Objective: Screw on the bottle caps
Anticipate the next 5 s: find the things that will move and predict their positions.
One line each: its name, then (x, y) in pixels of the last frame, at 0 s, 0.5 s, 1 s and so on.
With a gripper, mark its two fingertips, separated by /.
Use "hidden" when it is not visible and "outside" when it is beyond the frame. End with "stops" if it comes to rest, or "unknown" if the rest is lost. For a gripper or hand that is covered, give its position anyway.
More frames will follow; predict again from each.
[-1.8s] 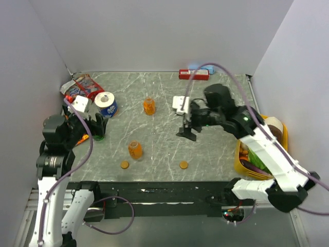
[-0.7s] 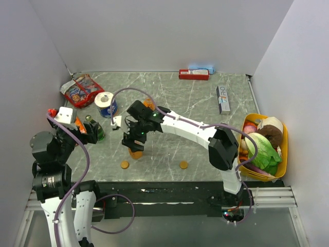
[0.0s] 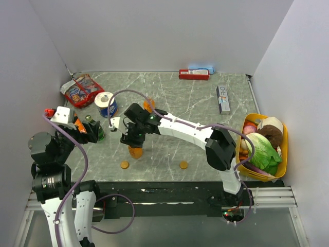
orange juice bottle: (135, 150) (149, 135) (152, 118) (151, 119) (149, 120) (148, 120) (147, 119) (129, 110) (102, 96) (87, 96) (84, 97)
robot's left gripper: (77, 117)/(99, 120) (85, 113)/(105, 120) (124, 123)/(133, 137) (139, 115)/(147, 129) (146, 116)/(153, 132) (148, 117)/(155, 133) (149, 120)/(154, 131) (146, 119)/(151, 129) (104, 96)/(116, 102) (87, 95)/(101, 99) (88, 97)/(102, 100)
robot's right gripper: (132, 148)/(133, 138) (138, 144)/(139, 137) (154, 114)/(155, 106) (149, 114)/(150, 107) (147, 116)/(148, 109) (144, 118)/(145, 112) (144, 117)/(145, 110) (147, 116)/(150, 100) (150, 131)/(145, 116) (137, 163)/(125, 153) (130, 166)/(120, 158)

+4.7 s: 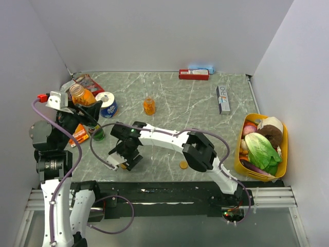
orange juice bottle: (83, 97) (85, 97) (85, 98) (86, 99) (98, 103) (144, 124) (152, 135) (152, 134) (152, 133) (151, 131) (150, 130)
orange bottle cap: (124, 165) hidden hidden hidden hidden (173, 119) hidden hidden hidden hidden hidden
robot's left gripper: (87, 97)/(101, 100) (89, 98)/(102, 101) (89, 99)/(102, 102) (90, 100)/(102, 103) (103, 102)/(113, 107) (151, 125)/(154, 138) (156, 128)/(158, 142) (156, 127)/(159, 141) (156, 127)/(158, 141) (154, 126)/(158, 139) (151, 127)/(157, 139)
robot's right gripper: (133, 164)/(122, 156) (127, 167)/(118, 159) (128, 170)/(120, 162) (128, 169)/(122, 164) (149, 154)/(145, 148) (175, 123)/(173, 113) (165, 132)/(161, 123) (161, 132)/(157, 123) (159, 132)/(155, 124) (156, 130)/(153, 121) (153, 129)/(151, 120)

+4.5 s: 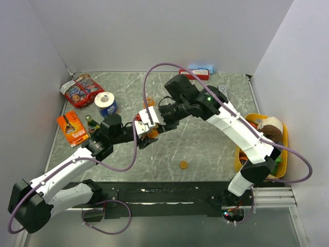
robot's right gripper: (157, 130)/(154, 121) (153, 128)/(151, 120) (154, 131)/(151, 119) (163, 134)/(159, 115) (174, 130)/(166, 112) (167, 136)/(156, 123) (164, 135)/(154, 124) (160, 134)/(154, 127) (157, 130)/(153, 121) (154, 126)/(152, 118) (156, 132)/(152, 117)

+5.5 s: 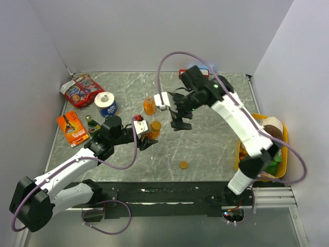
orange juice bottle: (153, 131) (152, 134) (152, 135) (152, 133) (153, 130) (152, 125) (154, 130) (155, 134) (155, 134) (156, 130) (156, 122)
robot's left gripper: (154, 128)/(158, 141) (156, 129)/(158, 143) (157, 129)/(158, 143) (157, 129)/(158, 143) (153, 127)/(157, 139) (148, 118)/(155, 129) (155, 128)/(157, 141) (158, 130)/(158, 143) (158, 129)/(159, 143) (156, 127)/(159, 139) (151, 118)/(159, 128)
robot's right gripper: (174, 130)/(169, 111) (171, 138)/(161, 123) (165, 137)/(156, 125) (162, 135)/(156, 127) (157, 129)/(155, 121) (155, 124)/(159, 113) (173, 129)/(169, 112) (165, 133)/(157, 119) (164, 135)/(157, 124) (160, 129)/(157, 121) (157, 117)/(161, 106)

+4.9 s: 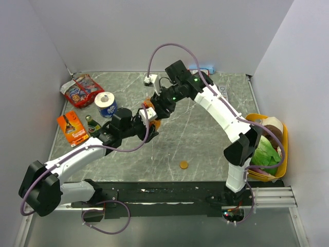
orange juice bottle: (155, 121) (157, 126) (157, 130) (157, 130) (157, 124) (155, 118) (176, 111) (193, 117) (197, 119) stops
orange bottle cap: hidden (161, 122) hidden hidden hidden hidden hidden hidden hidden hidden (197, 113)
robot's left gripper: (151, 122)/(158, 132) (155, 125)/(159, 137) (158, 128)/(159, 141) (158, 127)/(159, 140) (156, 123)/(160, 135) (150, 115)/(161, 128) (142, 128)/(154, 138) (140, 119)/(153, 129) stops
robot's right gripper: (155, 119)/(158, 113) (170, 119)/(169, 101) (166, 135)/(158, 121) (163, 132)/(157, 120) (159, 124)/(157, 116) (159, 117)/(160, 111) (184, 107)/(187, 101) (195, 115)/(196, 109) (197, 116)/(198, 110) (196, 118)/(197, 111) (193, 116)/(195, 105)

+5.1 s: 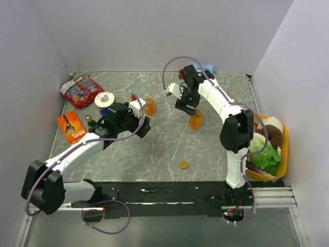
orange juice bottle: (149, 106) (149, 106) (149, 106) (149, 106) (149, 106) (153, 109) (152, 104) (151, 108) (151, 110) (152, 112) (154, 116)
robot's left gripper: (137, 118)/(150, 128) (116, 98)/(133, 105) (109, 102)/(127, 108) (108, 103)/(125, 109) (109, 103)/(126, 108) (123, 113)/(136, 123) (142, 112)/(151, 125) (146, 109)/(157, 122) (148, 107)/(159, 119) (150, 109)/(158, 120) (153, 113)/(159, 124)
robot's right gripper: (190, 115)/(193, 103) (157, 87)/(164, 79) (141, 97)/(151, 88) (140, 102)/(149, 93) (146, 104)/(151, 99) (152, 109)/(155, 103) (152, 99)/(154, 92) (152, 105)/(154, 98) (150, 108)/(153, 102) (150, 108)/(153, 102) (156, 105)/(162, 96)

